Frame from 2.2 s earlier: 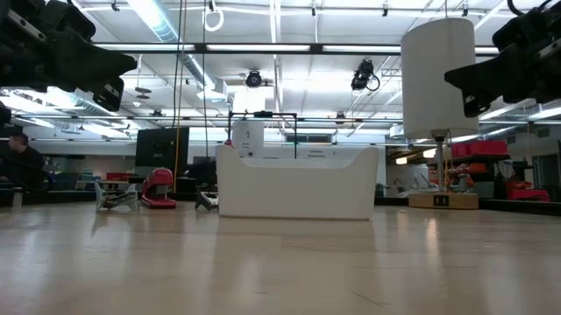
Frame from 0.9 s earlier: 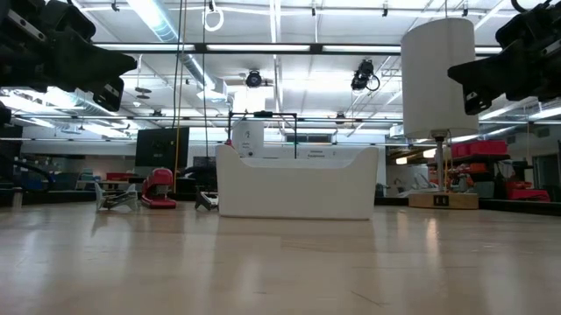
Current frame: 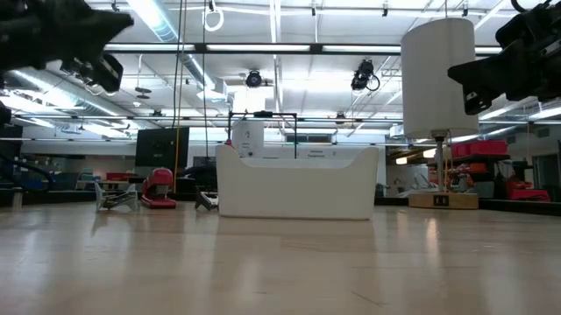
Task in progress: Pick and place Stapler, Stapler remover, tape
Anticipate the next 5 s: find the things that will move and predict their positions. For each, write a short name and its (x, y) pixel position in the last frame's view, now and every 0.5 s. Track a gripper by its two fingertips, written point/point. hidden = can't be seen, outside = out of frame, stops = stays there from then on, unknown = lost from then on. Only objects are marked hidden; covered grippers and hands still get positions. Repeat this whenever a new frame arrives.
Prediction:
robot's left gripper: (129, 18)/(129, 17) outside outside outside outside (214, 3)/(214, 3) (201, 39)/(201, 39) (207, 63)/(207, 63) (190, 98)/(191, 97) (168, 120)/(169, 120) (158, 132)/(177, 131)

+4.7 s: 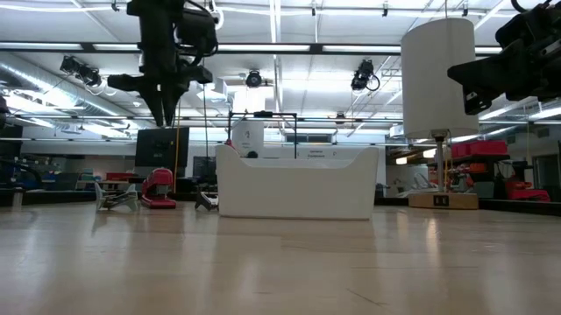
red stapler: (159, 189) (159, 189) (159, 189) (159, 189) (159, 189) (159, 189) (159, 189) (159, 188) (156, 169) (175, 146) (224, 111)
robot's left gripper: (164, 125)/(171, 125) (152, 135)/(180, 136) (148, 140)/(181, 142) (144, 163)/(177, 170) (142, 184)/(176, 190) (138, 194)/(173, 200) (146, 195)/(168, 198) (146, 194)/(166, 197) (151, 176)/(169, 178) (168, 154)/(183, 155) (223, 115)/(234, 113)

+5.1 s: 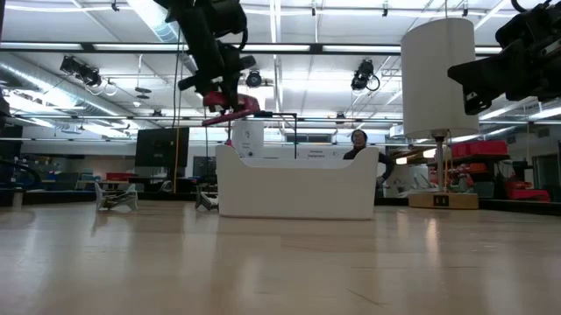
red stapler: (231, 107) (244, 101) (257, 94) (270, 102) (287, 110) (292, 135) (295, 164) hidden hidden hidden hidden
robot's left gripper: (227, 112)/(237, 109) (244, 101)/(252, 98) (252, 99)/(257, 97) (263, 106)/(267, 105) (282, 111)/(286, 111) (290, 139)/(293, 139) (289, 168)/(290, 169) (288, 170)/(289, 172) (288, 169)/(290, 172) (292, 152)/(297, 153) (292, 128)/(298, 125)

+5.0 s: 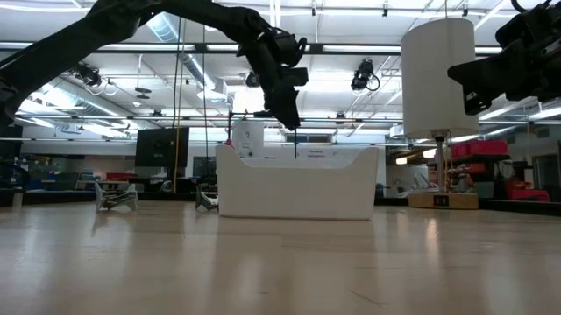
robot's left gripper: (292, 128)/(298, 125) (292, 121)/(299, 116) (293, 96)/(301, 87) (269, 92)/(274, 82) (224, 106)/(222, 93) (176, 150)/(155, 143) (157, 173)/(129, 166) (160, 180)/(132, 174) (152, 190)/(125, 186) (144, 192)/(125, 188) (140, 199)/(126, 196)

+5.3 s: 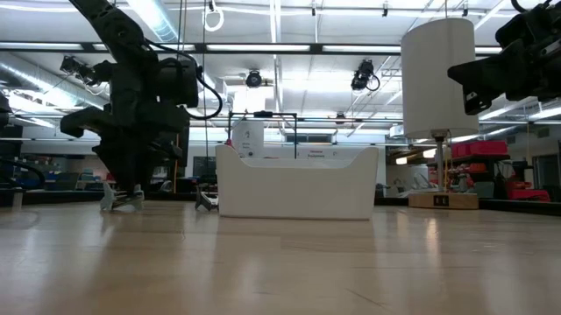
grey staple remover: (122, 198) (123, 197) (124, 197) (153, 176) (194, 140) (224, 118) (246, 110) (273, 109) (292, 108) (294, 107) hidden
robot's left gripper: (142, 196)/(132, 194) (139, 195)/(135, 194) (139, 195)/(135, 194) (167, 170)/(163, 169) (214, 123)/(213, 122) (226, 113)/(225, 113) (253, 98)/(253, 97) (274, 101)/(274, 101) (294, 98)/(293, 98) (294, 98)/(294, 98) (300, 95)/(296, 91)

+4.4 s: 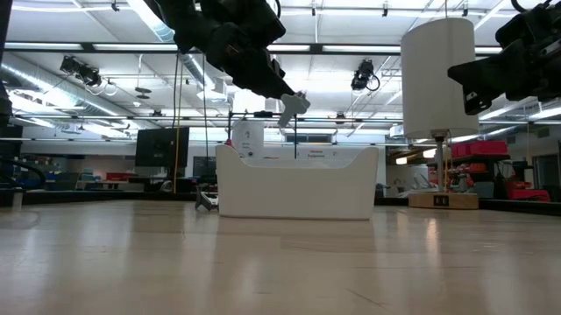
robot's left gripper: (294, 99)/(293, 98) (299, 94)/(297, 92) (298, 93)/(291, 85) (251, 116)/(244, 110) (210, 137)/(195, 136) (212, 141)/(192, 141) (215, 166)/(195, 166) (219, 179)/(200, 180) (211, 191)/(191, 194) (209, 192)/(196, 195) (204, 194)/(199, 195)

